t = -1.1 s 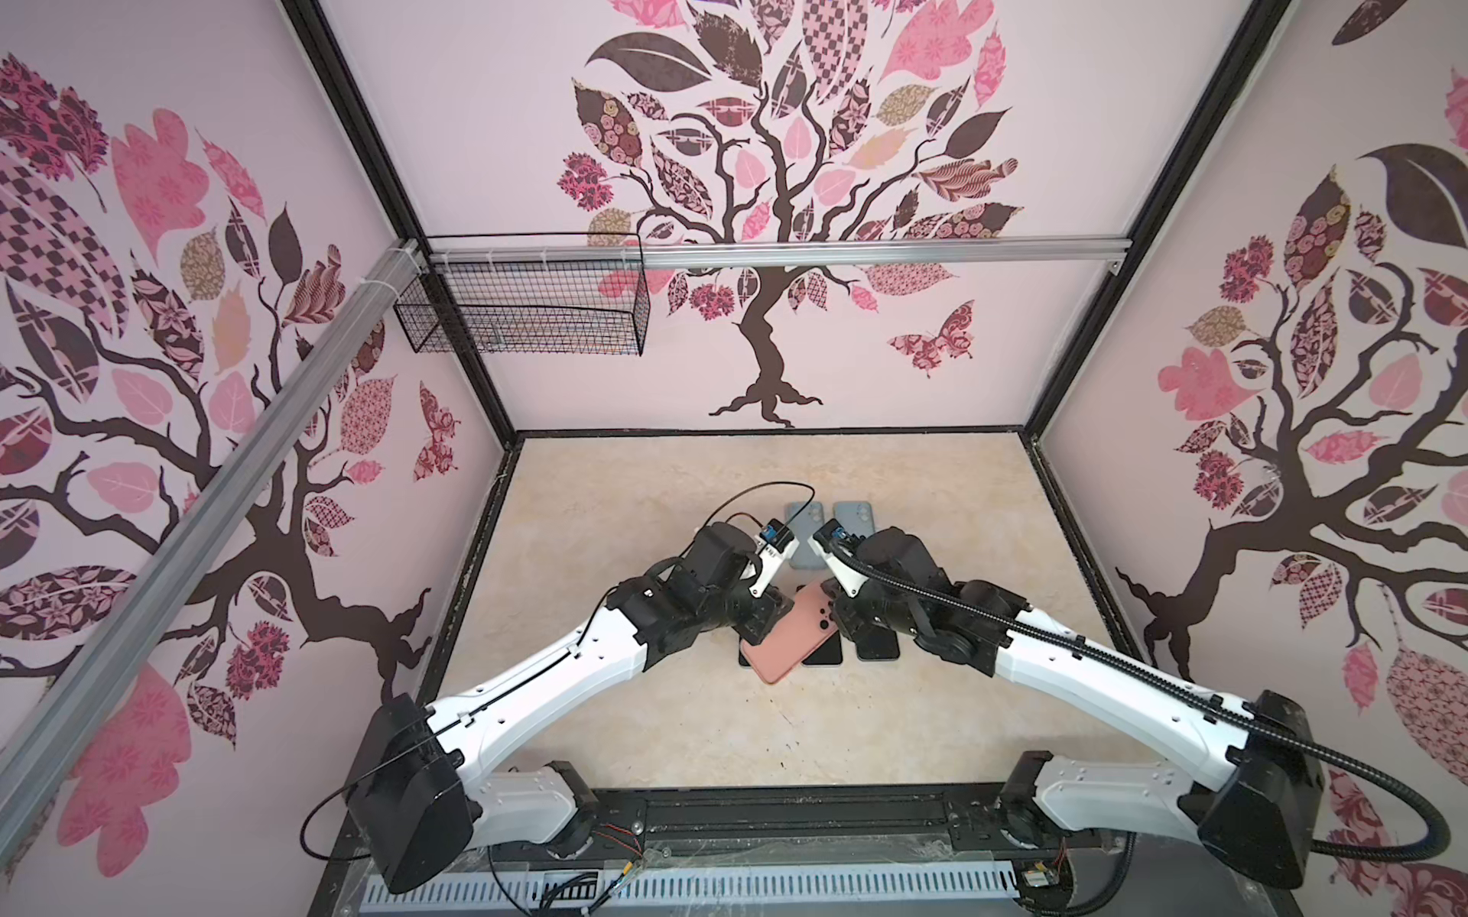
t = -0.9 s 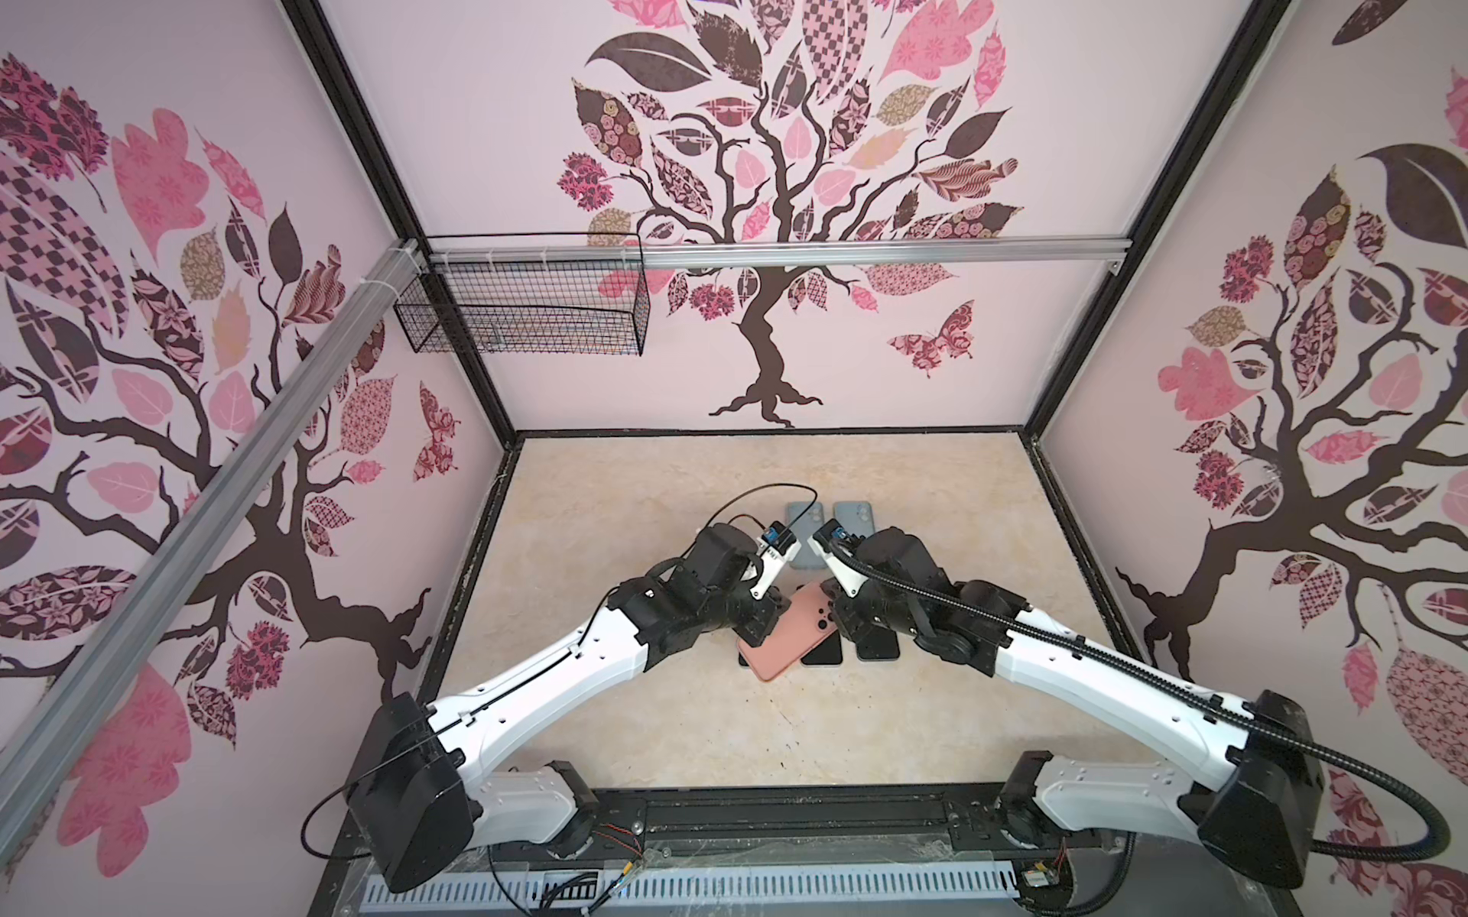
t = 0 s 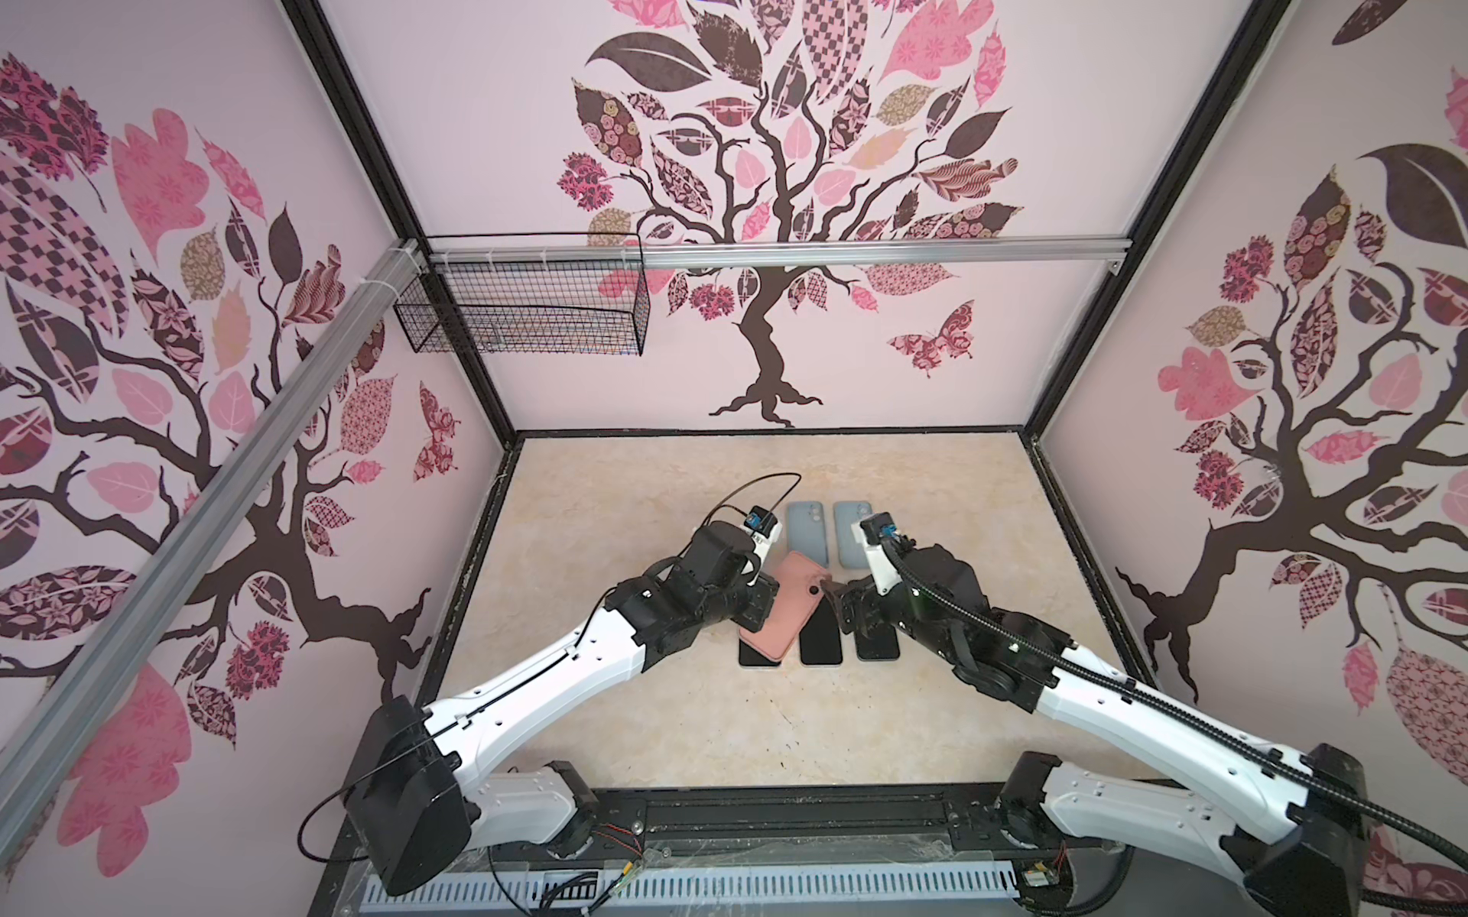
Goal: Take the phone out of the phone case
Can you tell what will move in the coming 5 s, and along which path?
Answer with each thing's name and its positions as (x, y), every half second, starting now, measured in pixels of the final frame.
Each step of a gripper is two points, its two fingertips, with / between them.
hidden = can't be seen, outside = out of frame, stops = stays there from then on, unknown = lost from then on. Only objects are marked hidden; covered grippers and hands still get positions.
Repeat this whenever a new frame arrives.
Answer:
pink phone case: (782, 605) (775, 577) (768, 548) (762, 536) stops
robot's left gripper: (768, 580)/(769, 580) (740, 547)/(741, 547) (739, 531)/(739, 531) (739, 529)/(740, 529) (739, 529)/(740, 529) (739, 527)/(739, 527) (732, 527)/(741, 526) (703, 503)/(739, 497) (596, 526)/(651, 512) (548, 558)/(604, 544) (556, 550)/(612, 542)
robot's right gripper: (822, 583)/(871, 557) (833, 573)/(892, 570) (847, 576)/(903, 573) (886, 558)/(938, 554) (877, 561)/(929, 555) (869, 566)/(921, 559) (865, 569)/(917, 561) (854, 573)/(908, 561) (891, 523)/(944, 523) (936, 533)/(993, 537) (938, 537)/(992, 543)

